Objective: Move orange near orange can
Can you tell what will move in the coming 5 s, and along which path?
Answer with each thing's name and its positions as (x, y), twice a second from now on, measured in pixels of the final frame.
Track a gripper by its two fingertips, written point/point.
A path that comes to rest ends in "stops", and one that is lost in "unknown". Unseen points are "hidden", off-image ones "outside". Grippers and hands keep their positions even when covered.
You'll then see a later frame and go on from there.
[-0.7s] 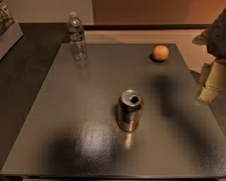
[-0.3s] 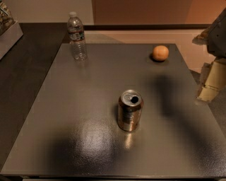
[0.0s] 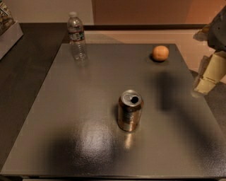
robot gripper: (196, 94)/(195, 37) (188, 77)/(195, 28) (180, 67)/(190, 29) (172, 62)/(181, 36) (165, 62)/(173, 44) (162, 65)/(169, 47) (159, 66)/(165, 48) (157, 66)/(162, 48) (156, 63)/(161, 50) (156, 61)/(159, 51) (157, 60)/(160, 50)

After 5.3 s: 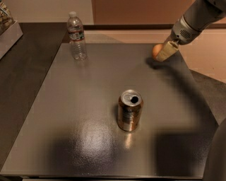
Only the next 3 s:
orange fruit: (161, 52) (159, 61) (157, 74) (152, 85) (148, 93) (147, 98) (147, 99)
robot gripper: (159, 59)/(161, 48) (159, 70)/(160, 56) (157, 83)/(158, 67) (153, 95)/(152, 76) (148, 104)/(147, 84) (148, 109)/(145, 88) (147, 110)/(144, 89)

